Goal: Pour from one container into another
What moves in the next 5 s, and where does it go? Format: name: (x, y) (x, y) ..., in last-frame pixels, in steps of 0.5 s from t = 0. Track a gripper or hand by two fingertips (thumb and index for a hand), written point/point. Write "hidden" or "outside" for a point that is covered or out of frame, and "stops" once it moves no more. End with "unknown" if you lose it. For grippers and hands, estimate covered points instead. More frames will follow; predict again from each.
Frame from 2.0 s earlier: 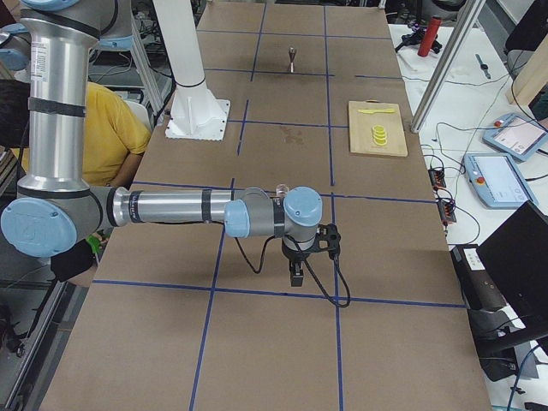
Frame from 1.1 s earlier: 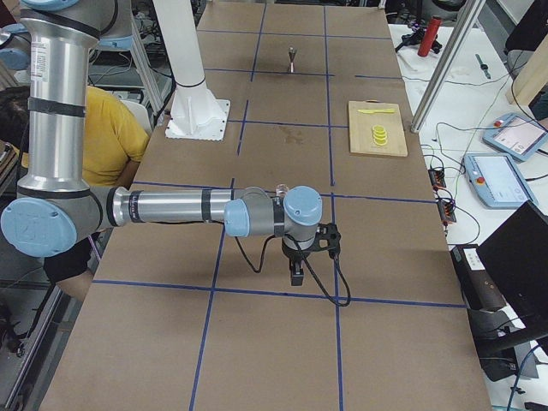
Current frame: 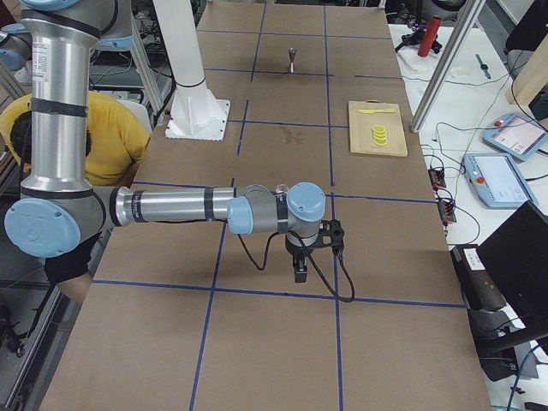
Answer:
robot's left gripper: outside/(304, 1) outside/(304, 1) outside/(304, 1) outside/(304, 1) outside/(308, 3) (311, 14)/(309, 18) (307, 32)/(303, 37) (293, 39)/(288, 45) (282, 47)/(279, 54) stops

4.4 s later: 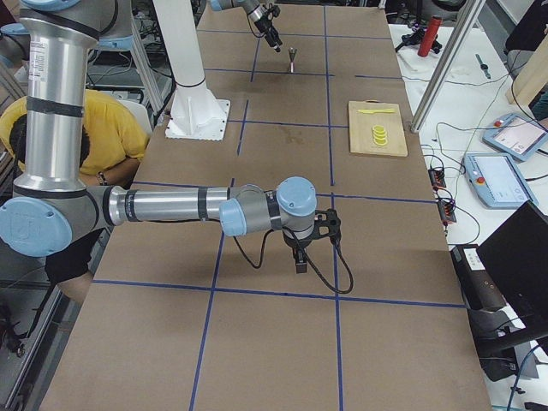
robot's left gripper: (280, 48)/(278, 55) (279, 50)/(278, 57) (283, 52)/(282, 60) (285, 55)/(283, 64) (286, 58)/(285, 67) (287, 61)/(285, 70) (290, 59)/(288, 69) (294, 60)/(293, 69) stops

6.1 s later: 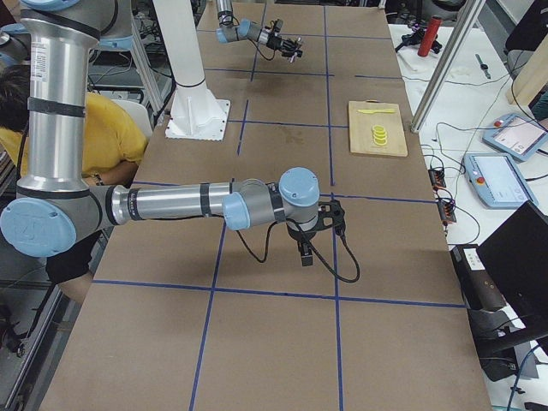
human hand on the left: outside outside outside outside outside outside outside outside (96, 182)/(89, 192) (91, 178)/(87, 189) (84, 172)/(83, 185)
human hand on the right: outside outside outside outside outside outside outside outside (95, 182)/(92, 190) (90, 178)/(86, 186) (84, 173)/(79, 180)
robot's right gripper: (302, 232)/(306, 260) (311, 223)/(318, 251) (322, 206)/(333, 232) (328, 189)/(341, 212) (326, 178)/(337, 200) (312, 170)/(321, 192) (300, 165)/(306, 186) (284, 162)/(288, 181) (274, 172)/(276, 190) (273, 179)/(274, 197) (272, 182)/(274, 200)

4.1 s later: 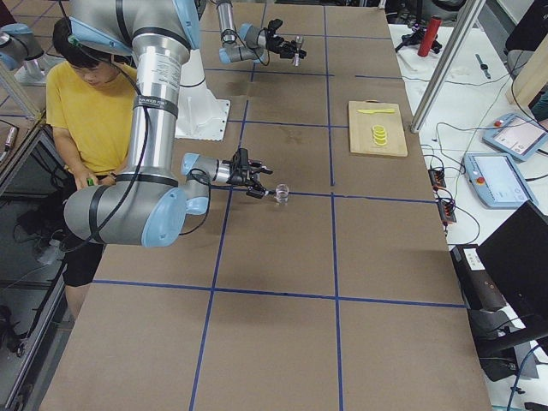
human hand on the left: (96, 182)/(89, 192) (89, 176)/(86, 188) (82, 170)/(82, 184) (83, 172)/(83, 186) (88, 179)/(83, 189) (88, 145)/(84, 155) (86, 110)/(86, 121) outside outside outside outside
human hand on the right: (95, 182)/(92, 190) (89, 176)/(84, 184) (82, 171)/(77, 179) (82, 171)/(77, 180) (86, 174)/(82, 183) (83, 174)/(80, 183) (80, 173)/(77, 181) stops
robot's right gripper: (273, 174)/(275, 192) (272, 180)/(274, 198) (272, 182)/(274, 200) (275, 182)/(276, 199) (279, 185)/(280, 202) (281, 185)/(282, 203) (283, 186)/(284, 203) (284, 187)/(284, 205) (284, 189)/(284, 206) (287, 194)/(287, 205) (289, 195)/(289, 204)

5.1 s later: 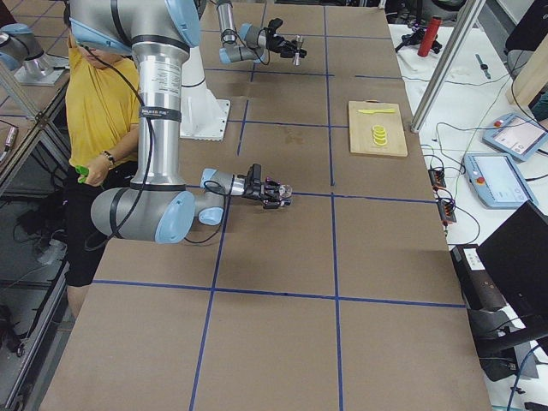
metal jigger: (297, 51) (297, 53) (298, 57) (300, 63) (303, 70) (303, 76) (300, 82) (296, 87) (291, 90) (287, 92) (283, 94)
small clear glass cup: (285, 193) (288, 178) (290, 160) (289, 138) (288, 115) (285, 97) (282, 84) (281, 78) stops
human hand on the left: outside outside outside outside outside (68, 74)/(64, 73) (84, 146)/(81, 157) (88, 166)/(86, 181) stops
robot's left gripper: (305, 57)/(304, 58) (305, 58)/(303, 60) (305, 63)/(303, 65) (306, 71)/(304, 73) (309, 80)/(307, 82) (310, 86)/(307, 88) (307, 92)/(304, 94) (302, 97)/(299, 98) (295, 102)/(292, 103) (289, 104)/(285, 105) (288, 105)/(284, 106)
robot's right gripper: (291, 194)/(291, 203) (295, 180)/(295, 189) (297, 161)/(297, 170) (298, 145)/(299, 153) (295, 119)/(296, 127) (288, 96)/(290, 103) (284, 86)/(287, 92) (284, 82)/(287, 88) (285, 82)/(288, 87) stops

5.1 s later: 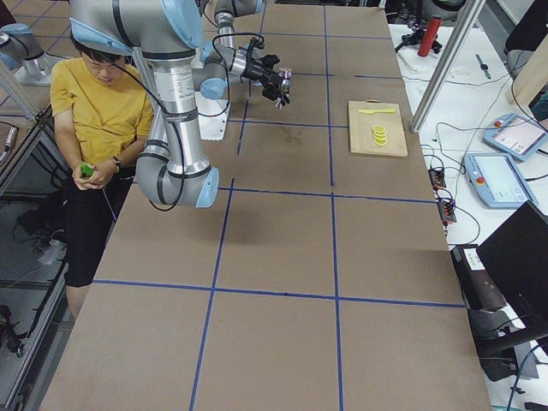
human hand on the left: (91, 169)/(89, 183) (87, 168)/(85, 182) (84, 167)/(81, 181) (82, 166)/(77, 180) (83, 166)/(79, 180) (85, 166)/(80, 180) (84, 166)/(80, 179) (88, 172)/(84, 185) (93, 180)/(90, 193) stops
human hand on the right: (88, 168)/(81, 179) (84, 168)/(77, 179) (79, 167)/(72, 178) (76, 167)/(68, 178) (77, 167)/(69, 178) (79, 167)/(71, 178) (78, 167)/(70, 178) (83, 173)/(75, 185) (89, 182)/(83, 194) stops

